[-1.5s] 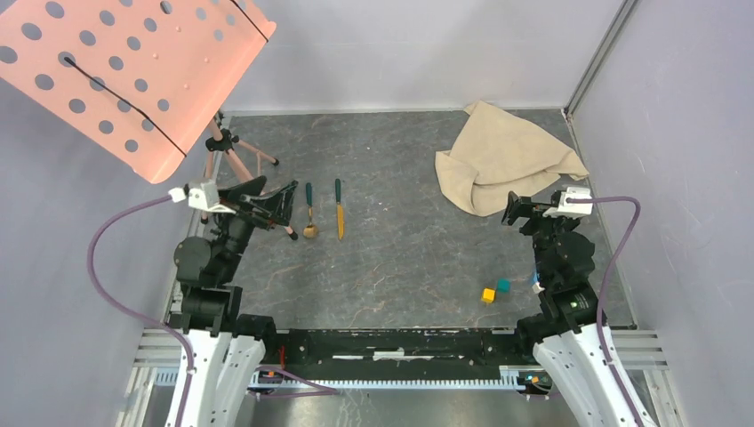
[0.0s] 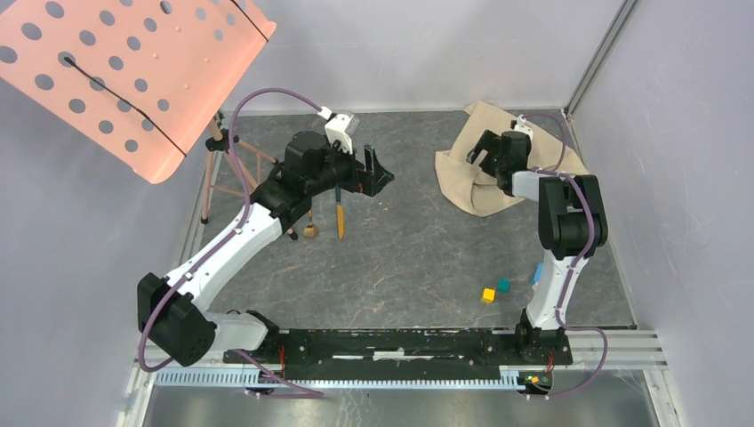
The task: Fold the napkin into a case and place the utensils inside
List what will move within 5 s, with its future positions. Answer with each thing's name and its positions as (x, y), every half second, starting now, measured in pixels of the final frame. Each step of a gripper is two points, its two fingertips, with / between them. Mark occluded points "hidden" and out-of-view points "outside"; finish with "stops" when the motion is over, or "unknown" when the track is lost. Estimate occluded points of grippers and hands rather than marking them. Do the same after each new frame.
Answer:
beige cloth napkin: (501, 159) (471, 170) (442, 181) (445, 183) (441, 187) (436, 197) (435, 196) (435, 196) (431, 194) (418, 192) (418, 190)
robot's left gripper: (367, 166)/(393, 175) (367, 175)/(393, 183) (364, 181)/(393, 184) (378, 200)/(403, 205) (378, 199)/(382, 199) (379, 188)/(379, 188) (384, 189)/(384, 189) (389, 192)/(389, 192) (374, 174)/(374, 174) (350, 176)/(370, 178) (434, 228)/(456, 238)
robot's right gripper: (471, 154)/(494, 166) (408, 181)/(431, 185) (447, 167)/(472, 171) (476, 179)/(502, 179) (432, 206)/(441, 199) (455, 189)/(481, 178) (465, 244)/(486, 240) (470, 259)/(487, 257) (483, 240)/(483, 240) (491, 169)/(491, 169) (490, 158)/(490, 158)

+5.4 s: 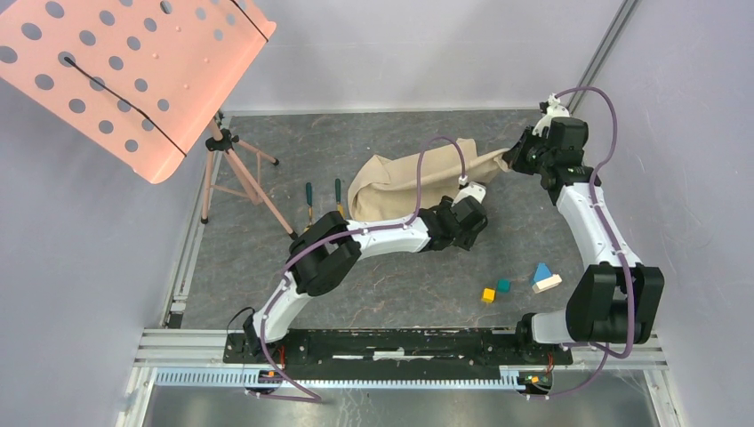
beige cloth napkin: (422, 188) (422, 187) (436, 148) (443, 111) (437, 157) (429, 174) (429, 175) (438, 177) (443, 182) stops
robot's left gripper: (447, 227)/(468, 236) (451, 233)/(451, 233) (401, 160)/(401, 160) outside (342, 157)/(349, 159) (342, 202)/(370, 202) (375, 205)/(402, 204) (386, 220)/(413, 219) (387, 231)/(415, 231) (382, 208)/(410, 214) (371, 215)/(397, 225)
robot's right gripper: (505, 156)/(505, 156) (509, 161)/(509, 161) (525, 132)/(525, 132) (548, 18)/(548, 18) (499, 208)/(506, 209) (494, 202)/(520, 206) (484, 192)/(498, 195) (498, 201)/(511, 206) (502, 206)/(521, 211) (530, 215)/(552, 225) (529, 239)/(544, 246)

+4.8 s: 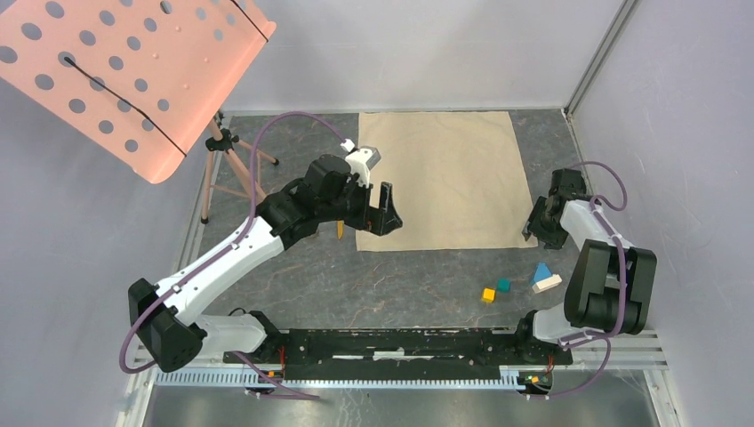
robot's left gripper: (373, 213)/(400, 222) (369, 215)/(395, 225) (368, 216)/(394, 226) (367, 217)/(393, 226) (348, 240)/(376, 232) (353, 251)/(364, 242) (352, 254)/(362, 244) (362, 248)/(362, 248) (364, 175)/(364, 175) (361, 64)/(361, 64) (379, 96)/(379, 96)
robot's right gripper: (529, 238)/(545, 246) (528, 242)/(542, 250) (528, 238)/(542, 246) (533, 241)/(534, 242) (533, 246)/(533, 246) (534, 248)/(534, 248) (533, 249)/(533, 249) (535, 243)/(535, 243) (560, 192)/(560, 192) (592, 108)/(592, 108) (530, 108)/(530, 108)

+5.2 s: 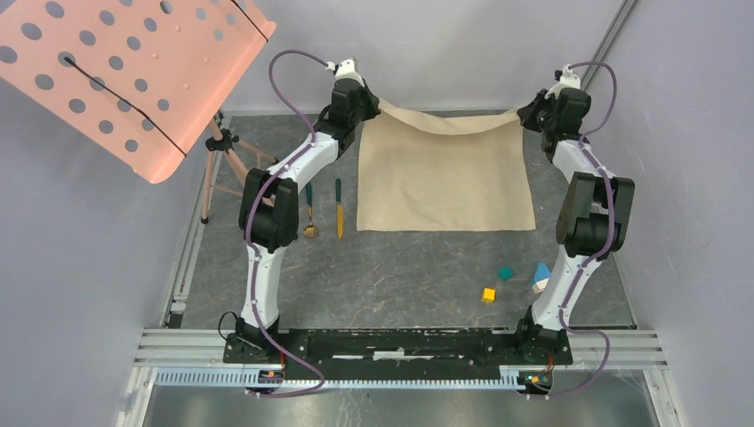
beige cloth napkin: (445, 173) (447, 186) (448, 192) stops
robot's left gripper: (378, 100)/(378, 100) (379, 157)/(379, 157) (370, 198)/(370, 198) (370, 213)/(370, 213) (367, 220)/(367, 220) (365, 226)/(365, 226) (364, 228)/(364, 228) (359, 227)/(362, 226) (358, 211)/(376, 206) (370, 211)/(389, 204) (364, 187)/(388, 178)
robot's right gripper: (522, 111)/(522, 111) (530, 173)/(530, 173) (531, 208)/(531, 208) (533, 218)/(533, 218) (536, 215)/(536, 215) (532, 226)/(532, 226) (532, 227)/(532, 227) (529, 227)/(533, 228) (519, 202)/(548, 211) (507, 208)/(531, 220) (515, 164)/(540, 176)

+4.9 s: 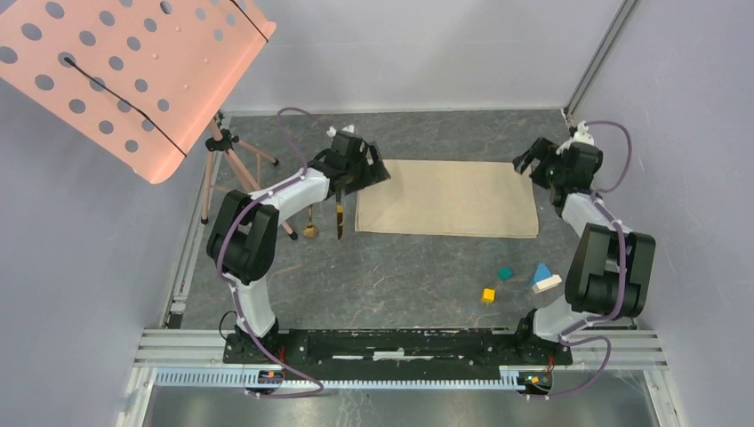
robot's left gripper: (365, 185)/(388, 176) (385, 154)/(408, 145) (377, 156)/(399, 146) (380, 158)/(401, 150) (376, 165)/(397, 155) (368, 162)/(389, 151) (364, 160)/(387, 153) (377, 166)/(404, 161) (396, 215)/(418, 217) (389, 216)/(412, 221) (386, 212)/(408, 219)
robot's right gripper: (515, 162)/(539, 174) (497, 146)/(516, 158) (500, 149)/(519, 161) (500, 155)/(519, 167) (499, 152)/(517, 164) (504, 151)/(522, 163) (503, 152)/(523, 163) (495, 169)/(522, 175) (517, 194)/(540, 196) (518, 199)/(535, 200) (521, 198)/(521, 198)

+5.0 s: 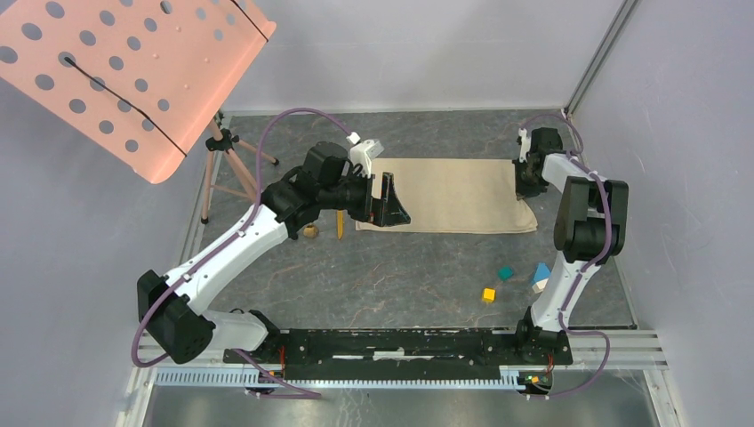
beige cloth napkin: (445, 196) (477, 198) (466, 198) (446, 198) (439, 197) (436, 196) (436, 196) (436, 196) (447, 194) stops
robot's left gripper: (386, 212)/(409, 219) (385, 215)/(408, 221) (385, 215)/(408, 222) (385, 215)/(408, 221) (380, 210)/(404, 216) (379, 209)/(403, 215) (379, 209)/(403, 215) (375, 209)/(401, 214) (390, 223)/(414, 221) (406, 192)/(430, 186) (388, 180)/(405, 175)
robot's right gripper: (521, 198)/(522, 198) (557, 205)/(557, 205) (511, 199)/(511, 199) (444, 190)/(444, 190) (420, 190)/(420, 190) (413, 188)/(413, 188) (403, 192)/(413, 190) (433, 188)/(445, 188) (483, 222)/(488, 222) (471, 192)/(484, 192) (446, 148)/(457, 148)

